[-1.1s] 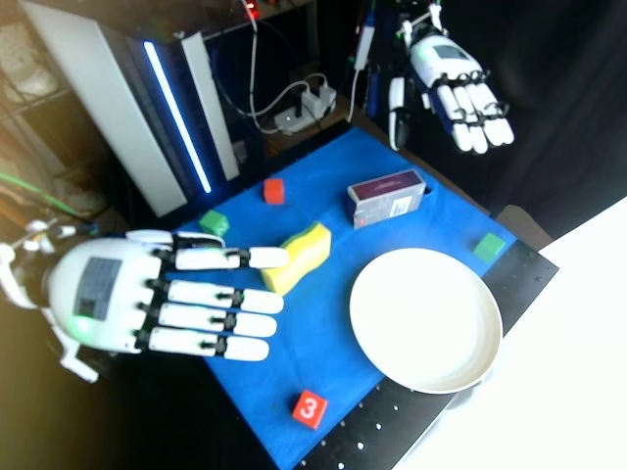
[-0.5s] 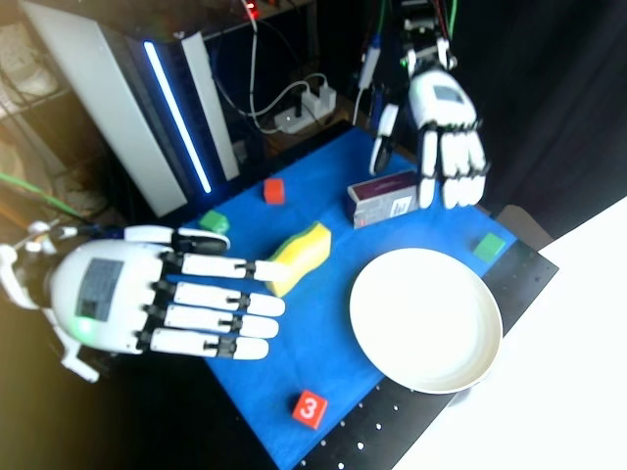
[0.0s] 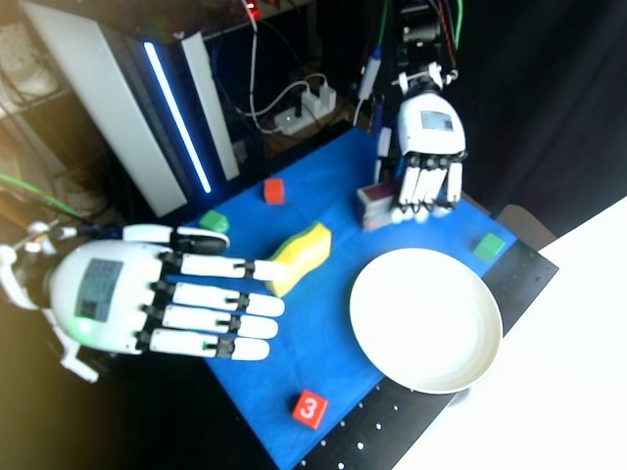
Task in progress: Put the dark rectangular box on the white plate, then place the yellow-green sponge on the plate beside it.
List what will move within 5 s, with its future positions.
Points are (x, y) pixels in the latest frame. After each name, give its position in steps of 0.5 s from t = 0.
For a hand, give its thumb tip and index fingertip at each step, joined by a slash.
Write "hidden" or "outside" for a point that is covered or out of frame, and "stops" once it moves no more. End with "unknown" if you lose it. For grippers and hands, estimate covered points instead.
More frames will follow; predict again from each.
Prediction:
dark rectangular mouse box: (396, 203) (418, 226) (435, 254) (430, 302) (433, 321) stops
yellow-green sponge: (297, 258) (297, 258) (297, 258) (297, 258) (297, 258) (295, 258) (294, 258) (331, 251) (378, 248) (381, 253) hidden
left robot hand: (227, 244)/(287, 271) (229, 247)/(289, 274) (232, 249)/(290, 276) (234, 247)/(293, 274) (240, 233)/(302, 264) (253, 237)/(305, 261) (268, 245)/(306, 261) (308, 240)/(343, 254) (359, 237)/(399, 251) (373, 217)/(457, 234) (337, 192)/(441, 205)
right robot hand: (380, 188)/(398, 218) (399, 210)/(424, 242) (410, 226)/(447, 262) (393, 222)/(456, 267) (382, 174)/(444, 193) (378, 153)/(444, 162) (375, 143)/(449, 146) (376, 139)/(453, 138) (375, 138)/(450, 137) stops

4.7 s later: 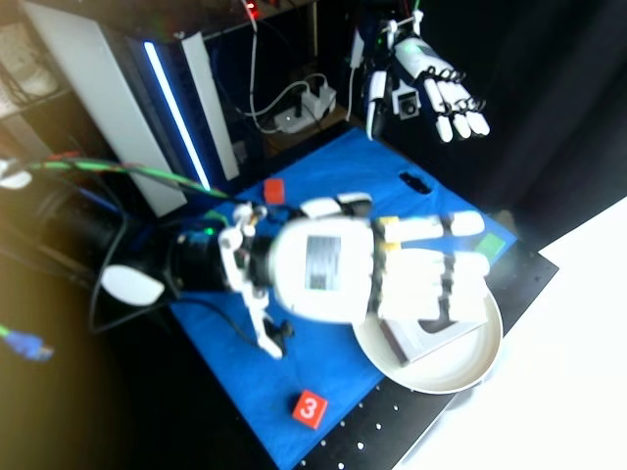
yellow-green sponge: (373, 256) hidden (356, 263) (356, 263) (357, 263) (358, 264) (360, 267) (374, 264) (404, 260) (420, 270) (424, 284)
left robot hand: (369, 203)/(481, 222) (316, 185)/(414, 193) (288, 184)/(378, 185) (306, 209)/(384, 205) (332, 232)/(396, 232) (343, 243)/(397, 251) (343, 251)/(388, 261) (353, 252)/(398, 263) (384, 250)/(432, 262) (401, 252)/(470, 260) (379, 243)/(473, 248)

